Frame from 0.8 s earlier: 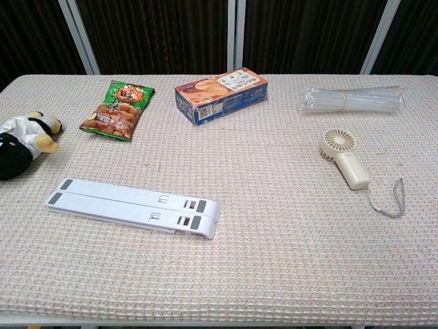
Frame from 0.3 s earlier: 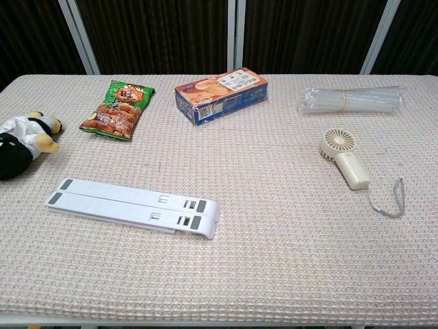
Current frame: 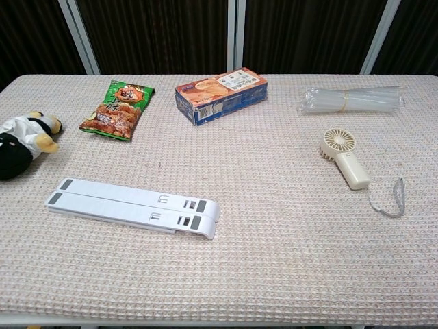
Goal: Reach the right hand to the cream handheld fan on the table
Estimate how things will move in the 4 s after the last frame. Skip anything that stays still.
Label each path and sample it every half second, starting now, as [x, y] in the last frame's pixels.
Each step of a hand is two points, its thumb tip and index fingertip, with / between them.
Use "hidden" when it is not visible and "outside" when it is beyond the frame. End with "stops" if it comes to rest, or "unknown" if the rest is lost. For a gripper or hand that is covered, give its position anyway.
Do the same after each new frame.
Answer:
grey and black robot hand: outside outside outside [436, 188]/[398, 141] [424, 202]/[366, 155] [401, 197]/[349, 153] [401, 200]/[348, 152] [410, 177]/[367, 133] [437, 123]/[428, 82]

